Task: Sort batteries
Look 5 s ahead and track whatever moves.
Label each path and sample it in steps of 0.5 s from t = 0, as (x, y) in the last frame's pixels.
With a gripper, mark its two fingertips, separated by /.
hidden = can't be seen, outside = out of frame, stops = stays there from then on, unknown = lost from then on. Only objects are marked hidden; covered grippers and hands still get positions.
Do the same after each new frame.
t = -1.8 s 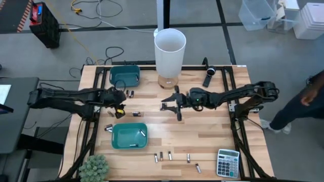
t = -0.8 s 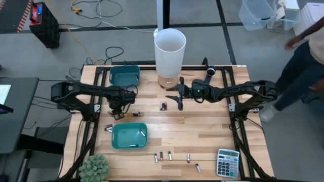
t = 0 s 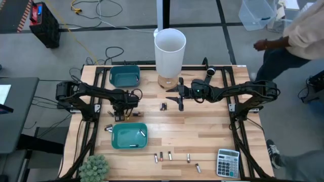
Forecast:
robot's left gripper: (118, 108)/(118, 112) (118, 109)/(118, 112) (117, 109)/(117, 110) (118, 109)/(118, 110) (120, 105)/(120, 106) (124, 101)/(125, 102) (127, 87)/(128, 88) (125, 81)/(126, 82) (127, 78)/(128, 79) (127, 75)/(129, 76) (127, 74)/(130, 77)

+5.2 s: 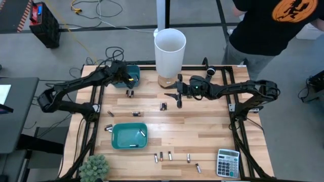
robot's left gripper: (129, 75)/(132, 77) (134, 79)/(137, 82) (139, 81)/(142, 85) (140, 81)/(142, 85) (138, 83)/(140, 87) (136, 83)/(138, 87) (135, 84)/(137, 87) (136, 83)/(138, 86) (138, 80)/(140, 84) (143, 75)/(145, 79) (143, 75)/(145, 79)
robot's right gripper: (164, 95)/(164, 89) (166, 105)/(166, 99) (169, 108)/(169, 102) (170, 106)/(172, 100) (172, 104)/(175, 98) (172, 102)/(175, 96) (171, 102)/(173, 95) (172, 107)/(175, 100) (174, 120)/(176, 114) (188, 148)/(189, 141) (198, 162)/(200, 156)

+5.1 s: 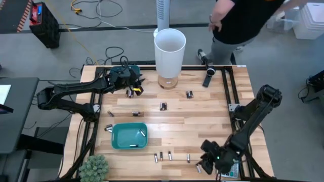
silver battery: (198, 168) hidden hidden hidden hidden hidden hidden hidden hidden hidden (138, 129)
robot's left gripper: (143, 75)/(145, 79) (144, 77)/(146, 81) (145, 82)/(147, 86) (145, 82)/(147, 86) (146, 81)/(148, 85) (146, 81)/(148, 85) (146, 81)/(148, 85) (146, 81)/(148, 85) (145, 82)/(147, 86) (138, 87)/(139, 92) (134, 92)/(134, 97)
robot's right gripper: (198, 165)/(201, 160) (197, 168)/(200, 162) (197, 170)/(201, 163) (195, 171)/(200, 164) (196, 169)/(200, 164) (197, 165)/(199, 164) (198, 162)/(199, 161) (196, 153)/(197, 151) (182, 139)/(183, 138) (155, 139)/(155, 137) (138, 132)/(138, 130)

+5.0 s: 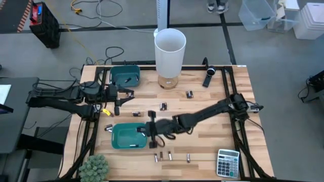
silver battery: (138, 129) (137, 128) (138, 127) (133, 138) (134, 141) stops
robot's left gripper: (134, 92)/(134, 97) (133, 91)/(133, 97) (133, 90)/(133, 96) (134, 92)/(135, 97) (132, 89)/(133, 94) (128, 88)/(130, 93) (116, 94)/(118, 99) (112, 98)/(114, 102) (107, 108)/(109, 112) stops
robot's right gripper: (138, 132)/(138, 130) (138, 130)/(138, 127) (138, 130)/(138, 125) (139, 130)/(139, 122) (156, 112)/(157, 105) (171, 101)/(173, 95) (171, 98)/(174, 92) (171, 101)/(173, 95) stops

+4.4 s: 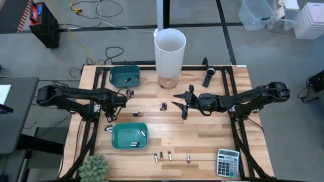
robot's left gripper: (107, 109)/(109, 113) (108, 107)/(110, 111) (108, 106)/(111, 109) (108, 109)/(111, 111) (108, 111)/(114, 114) (109, 110)/(116, 114) (109, 111)/(115, 115) (110, 110)/(114, 116) (111, 109)/(115, 115) (110, 102)/(112, 110) (106, 101)/(110, 107)

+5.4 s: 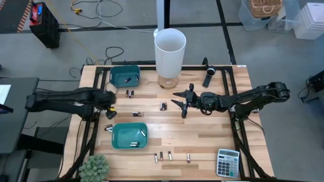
robot's left gripper: (110, 105)/(114, 111) (107, 110)/(110, 116) (107, 110)/(109, 117) (108, 110)/(110, 117) (109, 111)/(110, 118) (109, 112)/(110, 117) (109, 114)/(110, 115) (110, 115)/(110, 115) (110, 115)/(110, 115) (113, 113)/(114, 117) (113, 114)/(114, 116)

